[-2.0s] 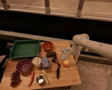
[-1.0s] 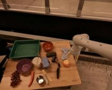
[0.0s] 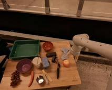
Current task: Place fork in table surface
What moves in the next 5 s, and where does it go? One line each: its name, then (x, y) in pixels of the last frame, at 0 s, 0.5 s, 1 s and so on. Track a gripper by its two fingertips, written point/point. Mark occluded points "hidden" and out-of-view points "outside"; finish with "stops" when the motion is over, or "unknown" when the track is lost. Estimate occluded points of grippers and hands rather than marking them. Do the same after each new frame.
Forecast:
robot's right gripper: (68, 57)/(77, 61) (63, 55)/(73, 58) (51, 53)/(62, 54) (38, 55)/(49, 52) (36, 57)/(47, 53) (35, 56)/(45, 52) (34, 56)/(44, 53) (35, 56)/(45, 53) (36, 56)/(46, 53) (35, 57)/(45, 54) (36, 57)/(44, 55)

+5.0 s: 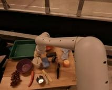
metal fork: (38, 58) (38, 58) (37, 58) (36, 54) (39, 49) (50, 50) (59, 57) (61, 59) (61, 62) (61, 65) (61, 67)
white paper cup: (37, 62) (35, 61) stops
robot's right gripper: (36, 57)/(44, 55) (40, 56)/(41, 55) (39, 54)/(40, 54) (38, 50)/(39, 49) (43, 44)/(43, 44) (55, 45)/(55, 45) (63, 53)/(64, 52) (64, 56)/(65, 55) (63, 58)/(64, 58) (65, 64)/(66, 64) (67, 67)/(69, 67)

